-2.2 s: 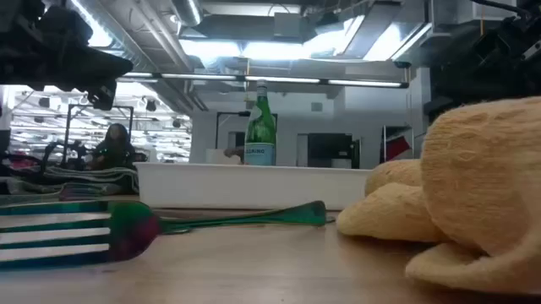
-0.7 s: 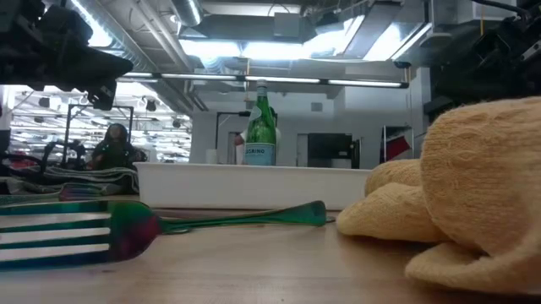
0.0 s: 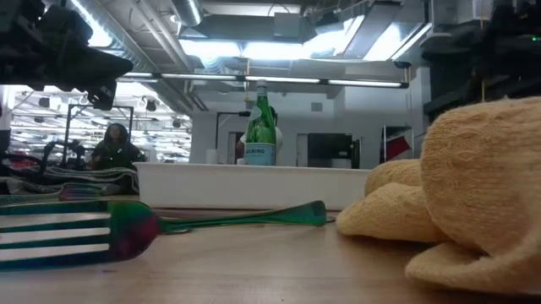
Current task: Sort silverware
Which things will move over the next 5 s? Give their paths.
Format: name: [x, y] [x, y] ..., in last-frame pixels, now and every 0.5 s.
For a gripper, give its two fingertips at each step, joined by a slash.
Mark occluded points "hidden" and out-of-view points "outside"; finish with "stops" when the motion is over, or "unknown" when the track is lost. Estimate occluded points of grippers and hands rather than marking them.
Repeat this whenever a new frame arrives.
iridescent fork: hidden hidden hidden hidden hidden hidden hidden hidden hidden [382, 144] [327, 132]
white cutlery tray: [272, 187] [272, 187] [272, 187] [272, 187] [272, 187] [272, 187] [272, 187] [272, 185] [267, 183] [259, 186] [259, 186]
robot's right gripper: [423, 49]/[423, 52] [418, 68]/[418, 70] [413, 55]/[414, 56] [393, 81]/[400, 86] [394, 145]/[405, 148] [407, 189]/[419, 190] [413, 202]/[421, 202] [407, 193]/[407, 193] [374, 150]/[375, 150] [384, 149]/[384, 149] [311, 116]/[311, 116]

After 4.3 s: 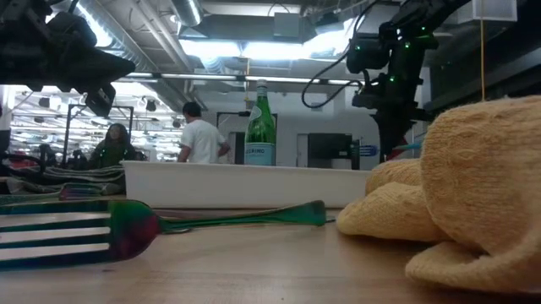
iridescent fork: [401, 149] [346, 136] [291, 123] [258, 116] hidden hidden hidden hidden hidden hidden hidden
robot's left gripper: [133, 69]/[133, 69] [133, 69]/[133, 69] [133, 69]/[133, 69] [133, 69]/[133, 69] [131, 67]/[131, 67] [110, 36]/[110, 36] [66, 88]/[66, 88] [39, 141]/[39, 141] [58, 152]/[52, 150] [78, 151]/[65, 150] [83, 183]/[58, 184]
robot's right gripper: [385, 149]/[385, 149] [340, 132]/[340, 132] [270, 108]/[270, 108] [245, 125]/[245, 125] [249, 158]/[249, 157] [241, 144]/[242, 143] [206, 68]/[209, 70] [202, 44]/[205, 48] [208, 16]/[210, 21] [221, 6]/[223, 11] [221, 6]/[223, 12]

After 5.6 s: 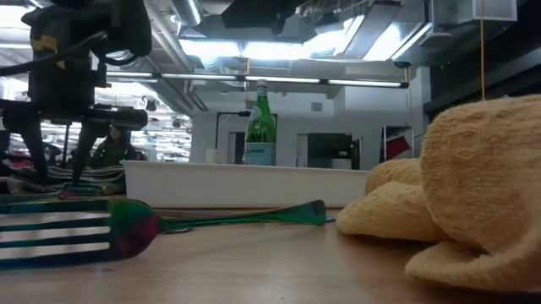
iridescent fork: [49, 194] [41, 197] [45, 197] [48, 187] [94, 135] [215, 59] [247, 128] hidden hidden hidden hidden
robot's left gripper: [73, 186]/[47, 187] [59, 203]/[31, 205] [49, 210]/[42, 210] [50, 202]/[49, 202] [82, 135]/[82, 135] [225, 75]/[225, 74] [233, 149]/[233, 149] [234, 166]/[234, 166] [229, 180]/[232, 178] [238, 137]/[240, 132] [238, 129]/[241, 125]
robot's right gripper: [224, 11]/[225, 16] [223, 11]/[225, 16] [223, 9]/[224, 15] [223, 8]/[224, 14] outside [303, 19]/[304, 25] [343, 37]/[346, 45] [362, 57]/[368, 64] [381, 93]/[387, 99] [416, 103]/[423, 110] [449, 124]/[456, 131]

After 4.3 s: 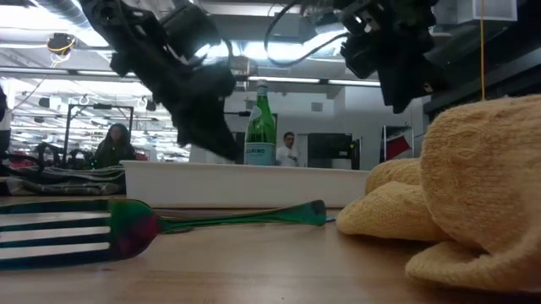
iridescent spoon: hidden hidden hidden hidden hidden hidden hidden [406, 144] [330, 120] [274, 100] [252, 124]
robot's left gripper: [234, 157]/[237, 153] [238, 129]/[241, 125] [238, 129]/[241, 125] [238, 129]/[241, 125] [238, 129]/[240, 125] [238, 129]/[240, 125] [238, 129]/[240, 125] [238, 128]/[240, 123] [210, 93]/[211, 86] [187, 82]/[188, 74] [181, 83]/[182, 74]
robot's right gripper: [392, 99]/[399, 106] [431, 106]/[439, 115] [463, 141]/[470, 148] [472, 172]/[479, 178] [489, 223]/[495, 227] [485, 218]/[486, 219] [458, 186]/[459, 187] [404, 138]/[405, 138] [303, 110]/[303, 110] [254, 78]/[254, 78] [237, 110]/[237, 110]

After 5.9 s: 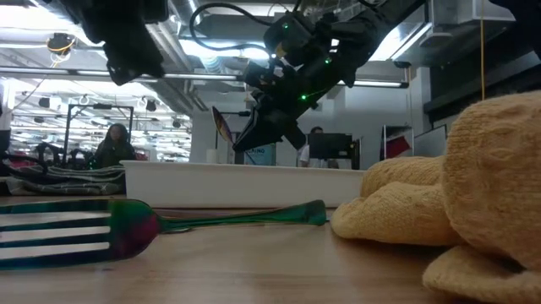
iridescent fork: hidden hidden hidden hidden hidden hidden hidden [5, 201] [10, 200] [18, 200] [56, 131]
white cutlery tray: [259, 186] [266, 186] [273, 187] stops
robot's left gripper: [162, 74]/[161, 63] [135, 58]/[130, 43] [113, 46]/[105, 29] [108, 52]/[100, 35] [25, 65]/[1, 45] outside outside outside [3, 208]/outside outside [36, 143]/[36, 142]
robot's right gripper: [237, 146]/[237, 144] [241, 149]/[241, 148] [241, 149]/[241, 148] [241, 152]/[242, 145] [211, 96]/[215, 92] [199, 54]/[205, 57] [198, 53]/[204, 57] [199, 54]/[205, 58] [199, 54]/[205, 58] [199, 54]/[205, 58] [220, 77]/[223, 79]

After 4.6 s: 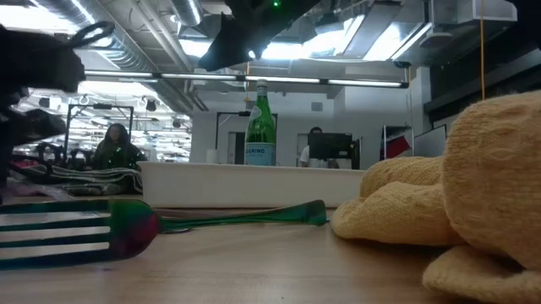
iridescent fork: [15, 193] [66, 115] [139, 95] [179, 52] [205, 40] [222, 32] [229, 34] [233, 42] [238, 49] [241, 78] [242, 126]
robot's left gripper: outside [70, 125]/[69, 124] [171, 80]/[172, 80] [202, 42]/[203, 41] [216, 36]/[217, 34] [221, 21]/[222, 19] [223, 19]/[224, 17] [224, 19]/[228, 13] [213, 16]/[220, 3] [172, 17]/[175, 1] [165, 20]/[166, 4]
robot's right gripper: [201, 58]/[207, 61] [225, 74]/[228, 77] [246, 35]/[252, 46] [243, 27]/[250, 42] [219, 7]/[228, 24] [214, 25]/[225, 38] [214, 36]/[219, 42] [225, 51]/[225, 51] [249, 70]/[249, 70] [254, 96]/[254, 96] [258, 148]/[257, 147]

